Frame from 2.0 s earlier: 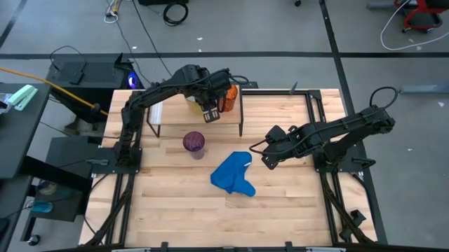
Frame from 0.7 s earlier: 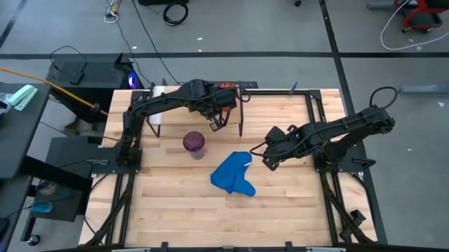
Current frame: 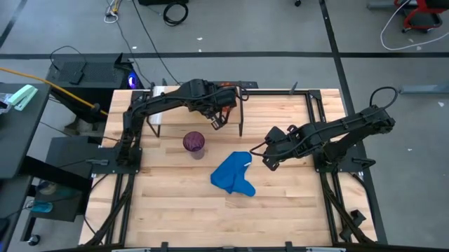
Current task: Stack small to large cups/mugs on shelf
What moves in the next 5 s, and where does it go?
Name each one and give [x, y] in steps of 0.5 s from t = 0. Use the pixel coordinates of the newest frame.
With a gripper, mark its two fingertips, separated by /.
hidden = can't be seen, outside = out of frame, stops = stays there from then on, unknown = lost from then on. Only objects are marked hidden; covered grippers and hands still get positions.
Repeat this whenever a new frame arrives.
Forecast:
robot's left gripper: [211, 108]/[211, 109] [210, 107]/[211, 108] [210, 106]/[210, 106] [210, 106]/[211, 107] [211, 111]/[212, 111] [194, 91]/[196, 92] [182, 77]/[187, 79] [178, 95]/[184, 97] [180, 94]/[183, 96] [185, 91]/[186, 92] [185, 88]/[186, 89]

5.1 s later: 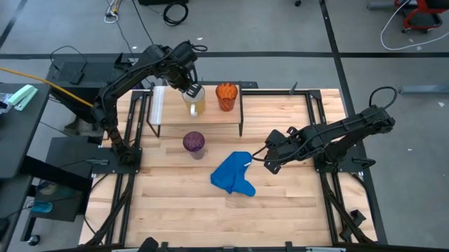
robot's left gripper: [185, 88]/[187, 89] [184, 89]/[187, 91] [178, 90]/[183, 93] [169, 97]/[174, 100] [171, 124]/[175, 127] [168, 145]/[172, 147] [180, 139]/[183, 140] [181, 138]/[187, 140] [184, 140]/[188, 142] [187, 141]/[187, 141] [182, 142]/[182, 142]

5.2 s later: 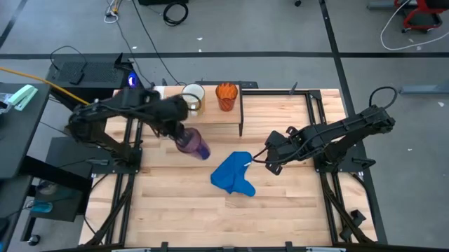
tall purple tumbler: [192, 143] [176, 115] [160, 88] [151, 71] [153, 77] [154, 94] [157, 96] [162, 97] [163, 97] [163, 96] [165, 94]
robot's left gripper: [183, 135]/[183, 135] [166, 110]/[166, 110] [130, 75]/[130, 75] [133, 65]/[133, 65] [138, 76]/[138, 76] [141, 92]/[141, 92] [144, 93]/[144, 93] [149, 94]/[149, 94] [147, 94]/[150, 95] [145, 93]/[149, 94] [144, 85]/[149, 86]

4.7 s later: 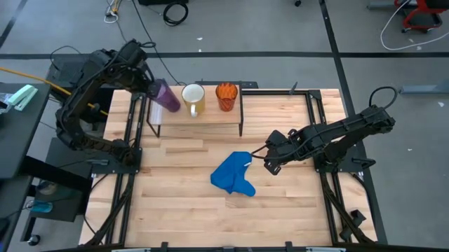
robot's left gripper: [145, 91]/[149, 93] [144, 85]/[149, 86] [156, 78]/[161, 79] [162, 85]/[166, 86] [156, 90]/[159, 91] [155, 90]/[158, 91] [154, 90]/[156, 91] [152, 90]/[154, 91] [147, 81]/[149, 82] [126, 79]/[128, 80] [124, 97]/[123, 100]
robot's right gripper: [272, 155]/[274, 152] [271, 155]/[273, 152] [271, 153]/[273, 151] [271, 153]/[273, 151] [271, 153]/[273, 151] [271, 153]/[273, 151] [271, 153]/[273, 151] [271, 153]/[273, 151] [276, 145]/[277, 142] [293, 136]/[293, 133] [297, 145]/[295, 141]

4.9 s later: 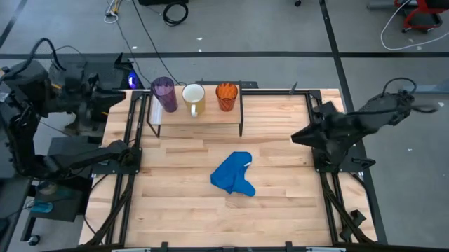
robot's left gripper: [128, 93]/[128, 95] [123, 104]/[122, 108] [144, 100]/[144, 103] [150, 86]/[151, 88] [112, 60]/[116, 61] [75, 53]/[79, 53] [62, 63]/[67, 63] [46, 85]/[51, 85] [63, 88]/[68, 87] [85, 89]/[89, 88] [103, 84]/[106, 83]
robot's right gripper: [292, 140]/[291, 137] [316, 148]/[312, 144] [333, 131]/[329, 128] [325, 120]/[323, 117] [320, 111]/[320, 108] [346, 89]/[345, 86] [346, 88]/[346, 84] [363, 83]/[362, 79] [359, 93]/[357, 89] [322, 113]/[321, 110] [301, 128]/[300, 125]

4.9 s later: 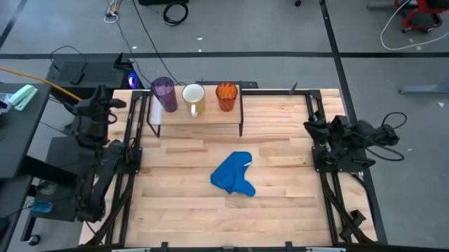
robot's left gripper: [100, 85]/[104, 84] [112, 86]/[115, 85] [118, 91]/[121, 91] [120, 94]/[123, 94] [123, 99]/[126, 99] stops
robot's right gripper: [304, 125]/[303, 123] [297, 132]/[296, 129] [293, 135]/[292, 132] [288, 136]/[287, 134] [285, 140]/[284, 137] stops

